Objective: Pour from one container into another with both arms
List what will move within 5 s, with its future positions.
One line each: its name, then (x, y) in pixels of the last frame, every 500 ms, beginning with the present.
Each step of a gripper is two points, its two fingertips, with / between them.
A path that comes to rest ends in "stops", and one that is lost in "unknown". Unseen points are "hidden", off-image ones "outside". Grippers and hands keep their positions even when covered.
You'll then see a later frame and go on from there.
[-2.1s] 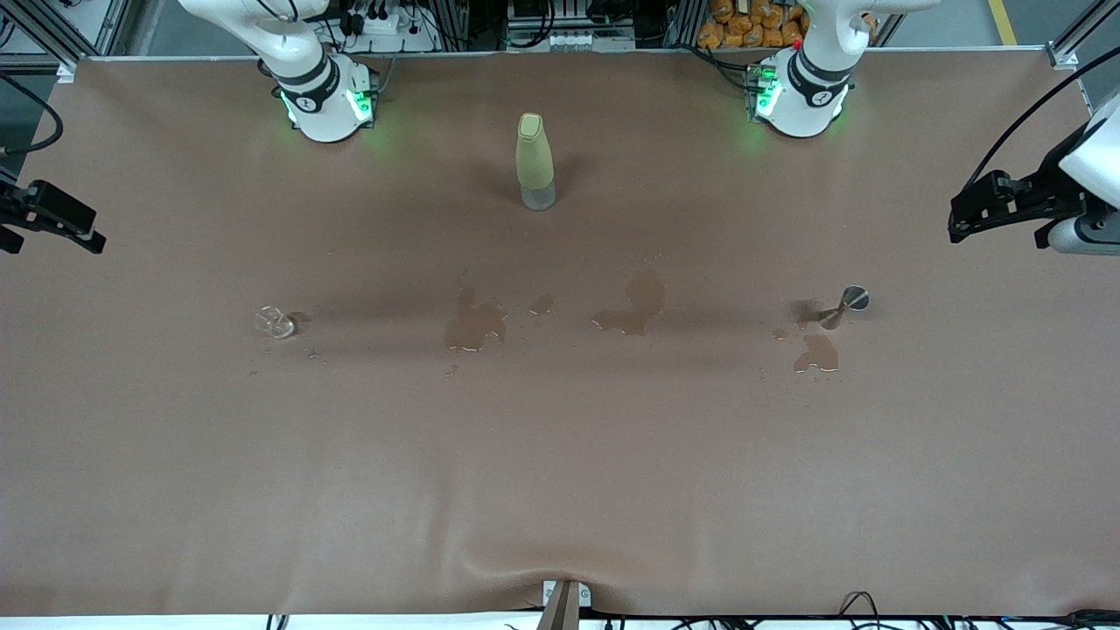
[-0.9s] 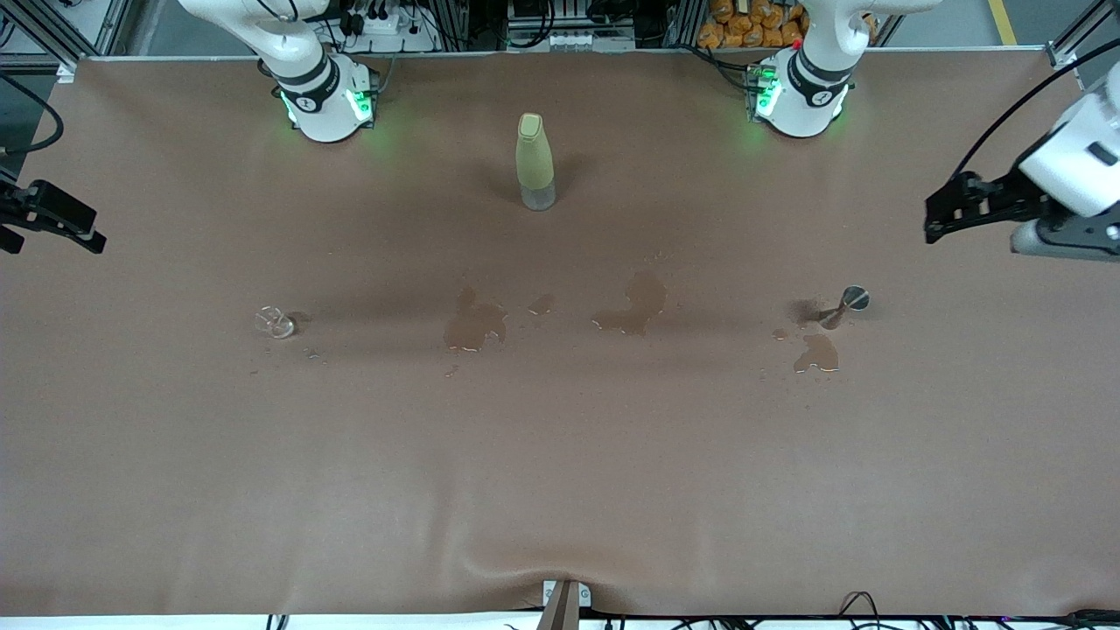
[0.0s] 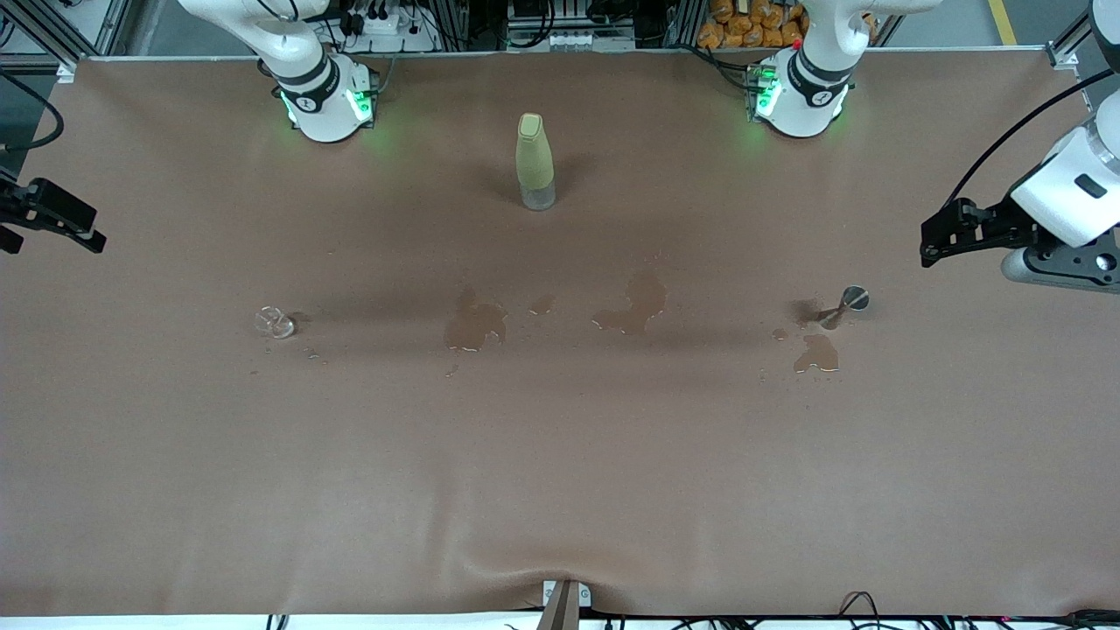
robot's left gripper: (926, 262)/(1003, 273) (973, 262)/(1050, 281) (1011, 259)/(1085, 284) (1042, 258)/(1107, 297) (1024, 276)/(1066, 324) (982, 287)/(1000, 341) (964, 277)/(964, 332) (922, 270)/(918, 322) (903, 272)/(899, 321) (880, 278)/(877, 324) (861, 287)/(859, 332)
robot's right gripper: (22, 247)/(99, 246) (24, 237)/(101, 237) (11, 219)/(89, 220) outside/(59, 204) outside/(12, 177) outside/(9, 187) (20, 266)/(52, 206) (85, 289)/(108, 234) (140, 307)/(155, 256) (173, 323)/(186, 276) (205, 330)/(218, 287)

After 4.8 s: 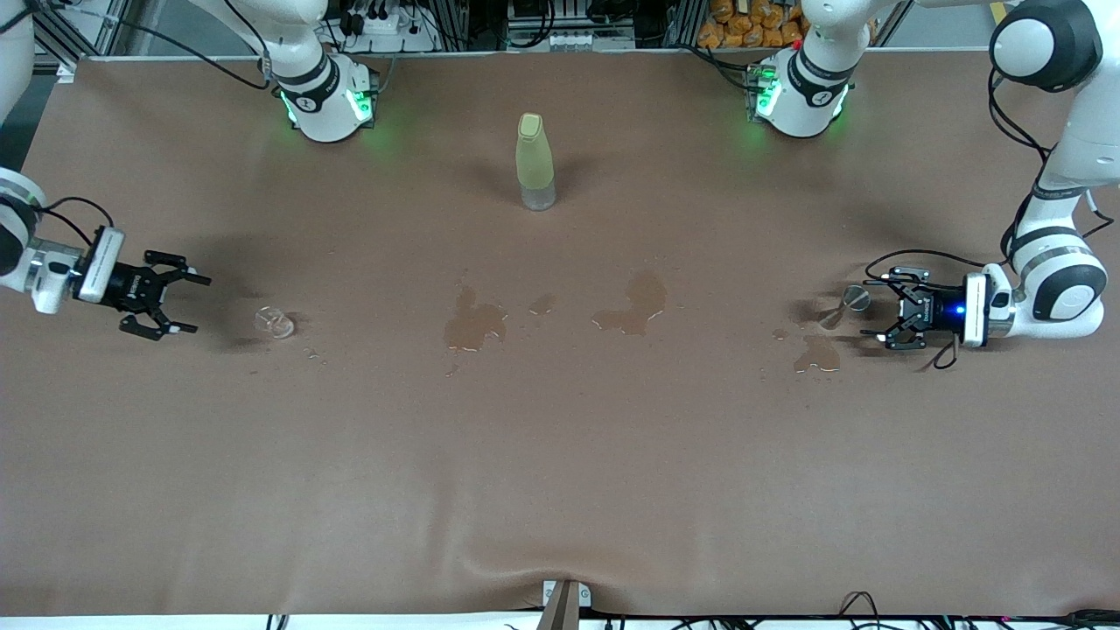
robot's left gripper: (865, 284)/(863, 330) (857, 291)/(856, 337) (846, 295)/(845, 337) (841, 295)/(840, 335) (844, 291)/(844, 337) (841, 293)/(842, 339) (838, 296)/(839, 336) (837, 296)/(839, 336) (835, 299)/(837, 332) stops
robot's right gripper: (195, 328)/(208, 284) (217, 333)/(231, 291) (228, 336)/(242, 294) (233, 336)/(248, 295) (236, 334)/(251, 294) (244, 339)/(259, 299) (258, 346)/(273, 305) (274, 352)/(288, 311) (285, 348)/(294, 319) (294, 339)/(297, 331) (294, 339)/(296, 331)

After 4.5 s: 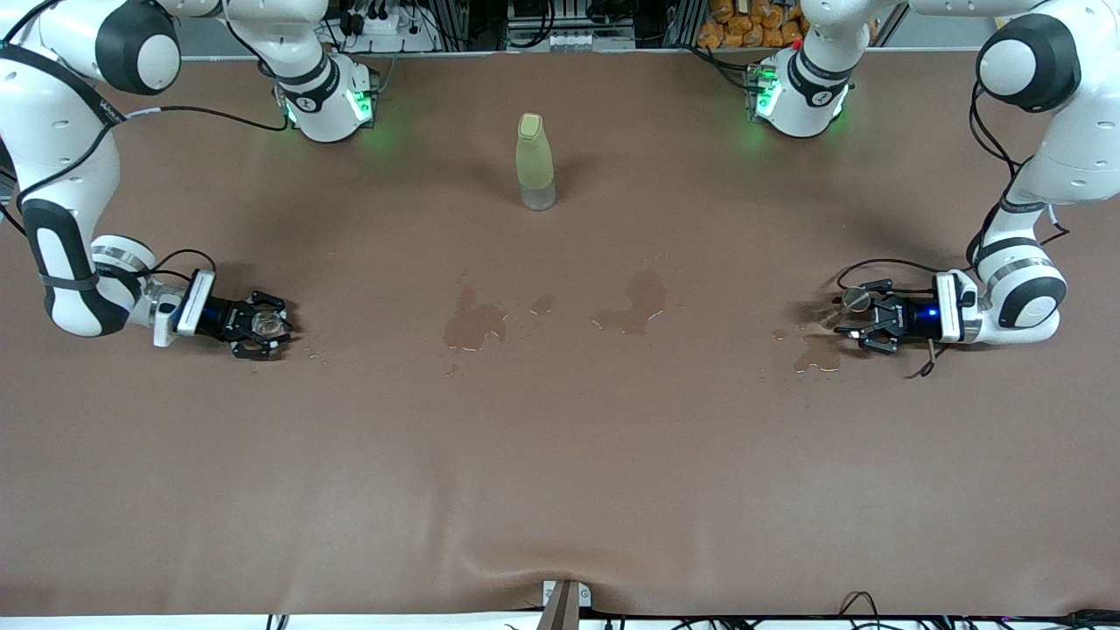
small clear glass cup: (271, 324) (257, 317) (242, 311) (227, 298) (227, 274) (232, 254) (260, 247) (301, 242) (347, 237) (394, 238) (432, 236)
metal jigger: (845, 308) (846, 311) (847, 313) (847, 314) (846, 311) (841, 313) (821, 322) (778, 342) (709, 352) (635, 358) (593, 343)
robot's left gripper: (835, 302)/(836, 329) (836, 306)/(837, 326) (837, 307)/(838, 325) (836, 309)/(837, 321) (836, 309)/(836, 320) (832, 310)/(833, 320) (814, 318)/(814, 328) (767, 341)/(767, 351) (702, 353)/(703, 364) (625, 358)/(627, 369) (577, 345)/(579, 356)
robot's right gripper: (294, 340)/(297, 331) (294, 339)/(296, 331) (283, 334)/(285, 325) (262, 307)/(263, 298) (269, 277)/(268, 266) (277, 256)/(277, 245) (298, 244)/(296, 233) (344, 238)/(341, 228) (390, 237)/(388, 226) (434, 240)/(432, 229) (472, 243)/(471, 233)

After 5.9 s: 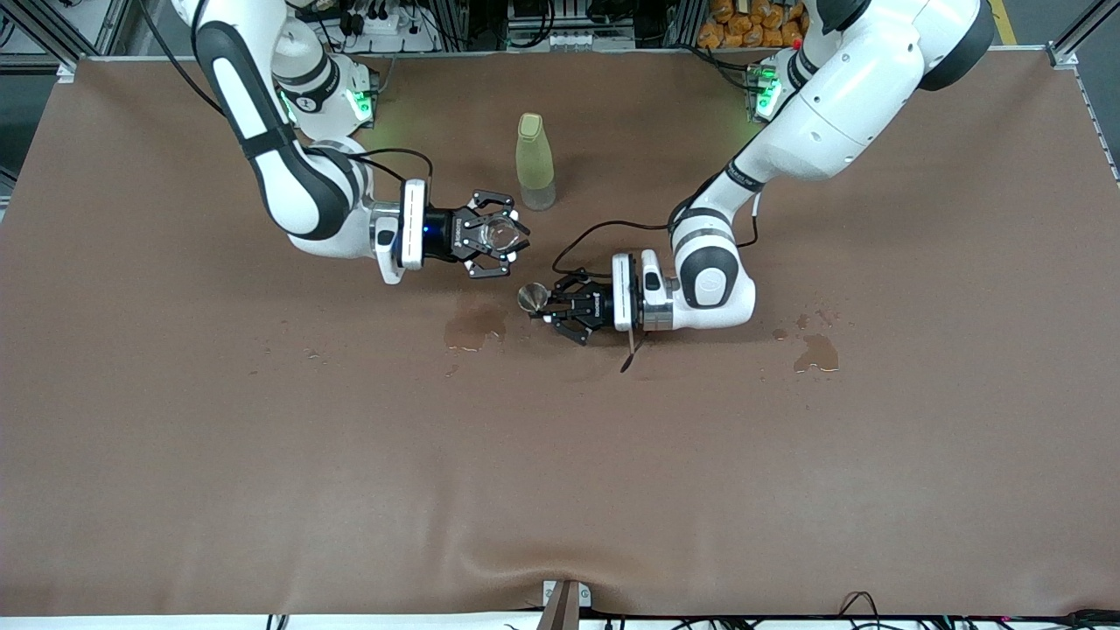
small clear glass cup: (501, 233) (512, 232) (521, 229) (521, 231) (521, 236) (528, 237) stops
robot's right gripper: (541, 243)/(541, 232) (549, 244)/(550, 233) (561, 240)/(562, 229) (559, 243)/(560, 233) (557, 248)/(558, 237) (565, 245)/(567, 235) stops

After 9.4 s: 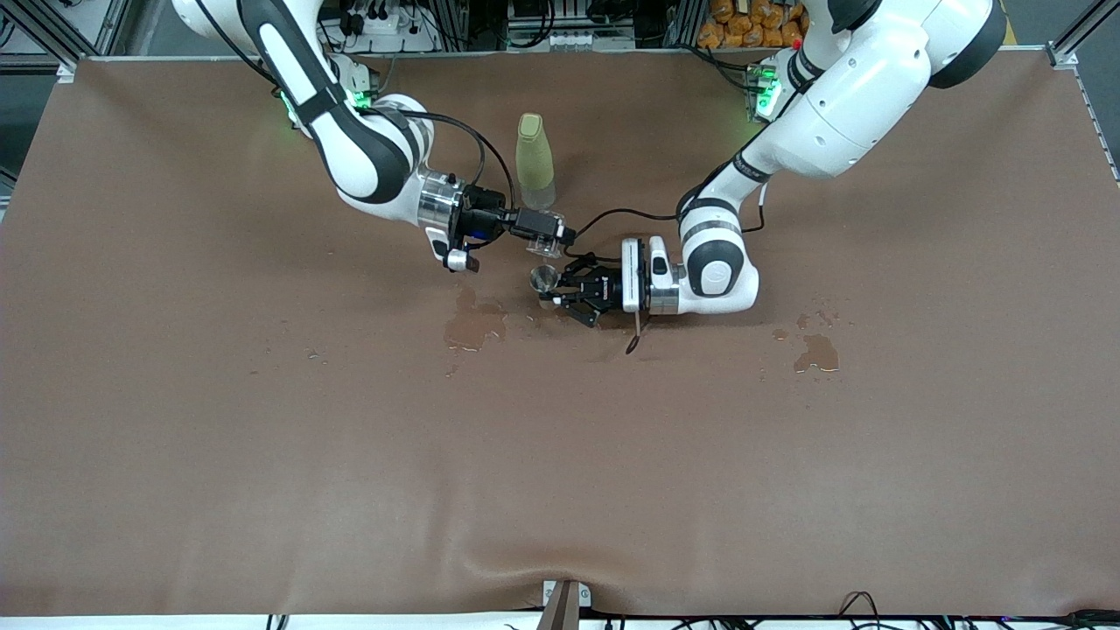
small clear glass cup: (544, 245) (531, 249) (455, 274) (329, 271) (266, 256) (245, 256) (276, 276) (301, 299) (311, 311) (319, 317) (324, 322)
metal jigger: (546, 287) (551, 292) (579, 317) (633, 334) (725, 329) (796, 318) (829, 308) (832, 312) (823, 319) stops
robot's left gripper: (539, 285)/(539, 296) (544, 291)/(544, 302) (571, 317)/(572, 328) (623, 334)/(626, 345) (714, 325)/(715, 336) (791, 317)/(793, 328) (827, 302)/(829, 312) (826, 308)/(827, 319) (815, 316)/(817, 327) stops
robot's right gripper: (585, 241)/(586, 240) (574, 249)/(576, 243) (489, 288)/(492, 277) (364, 279)/(364, 268) (295, 266)/(295, 256) (278, 266)/(279, 256) (308, 283)/(309, 274) (332, 306)/(333, 297) (337, 319)/(338, 311) (349, 325)/(350, 317) (345, 338)/(347, 309)

